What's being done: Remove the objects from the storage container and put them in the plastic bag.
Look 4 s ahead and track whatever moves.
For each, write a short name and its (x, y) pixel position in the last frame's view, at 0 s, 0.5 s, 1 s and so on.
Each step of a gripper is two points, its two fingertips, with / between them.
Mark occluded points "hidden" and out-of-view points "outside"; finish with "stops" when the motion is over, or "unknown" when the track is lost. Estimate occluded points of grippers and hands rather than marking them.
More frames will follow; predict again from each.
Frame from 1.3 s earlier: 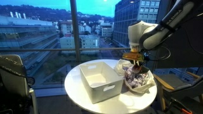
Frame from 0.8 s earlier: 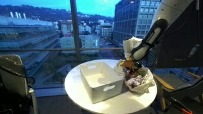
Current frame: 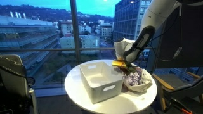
white plastic bag: (134, 78) (133, 77) (133, 77) (133, 77) (133, 77) (134, 77) (133, 76) (133, 72) (131, 74)
gripper: (126, 70)/(120, 69) (134, 62)/(124, 64) (145, 65)/(134, 67) (147, 75)/(137, 74) (150, 82)/(140, 81) (155, 86)/(149, 86) (154, 78)/(153, 78) (152, 58)/(152, 59) (144, 54)/(144, 54)

